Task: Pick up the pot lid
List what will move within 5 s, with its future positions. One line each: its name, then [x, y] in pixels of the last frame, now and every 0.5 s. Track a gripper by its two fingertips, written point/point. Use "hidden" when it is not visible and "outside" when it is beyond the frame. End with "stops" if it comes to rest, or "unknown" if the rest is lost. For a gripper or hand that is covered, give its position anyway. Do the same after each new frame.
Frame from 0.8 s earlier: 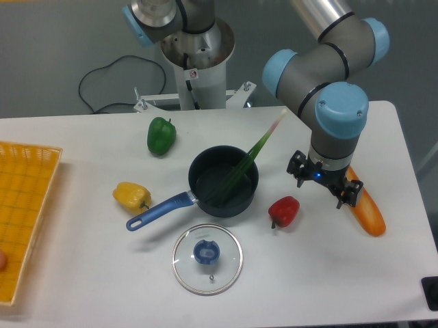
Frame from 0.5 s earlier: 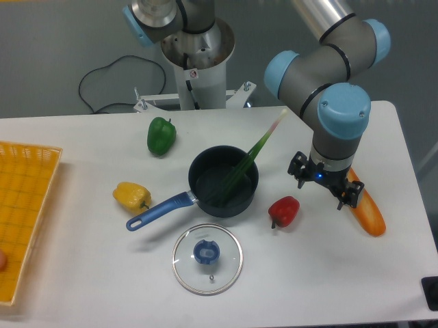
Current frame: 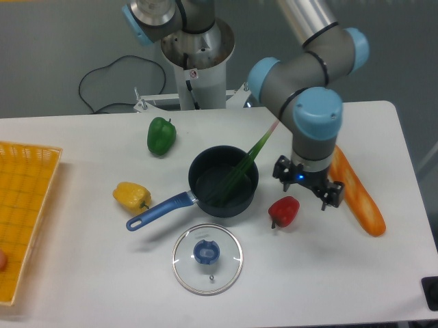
gripper: [327, 208]/[292, 190] [301, 206]/[263, 199] [282, 211]/[244, 210] [244, 230]/[206, 230] [228, 242]/[190, 238] [226, 249]/[189, 244] [227, 253]/[191, 247] [226, 255]/[190, 248] [225, 255]/[192, 249] [223, 258]/[190, 251] [219, 257]/[193, 252]

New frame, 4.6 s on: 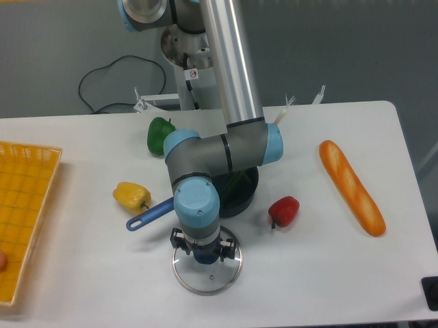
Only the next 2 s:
glass pot lid with blue knob: [207, 259] [210, 256] [212, 254] [215, 253] [223, 257]
gripper: [222, 258]/[190, 251] [218, 257]/[193, 252] [217, 255]/[196, 250] [226, 250]/[204, 246] [234, 256]/[212, 252]

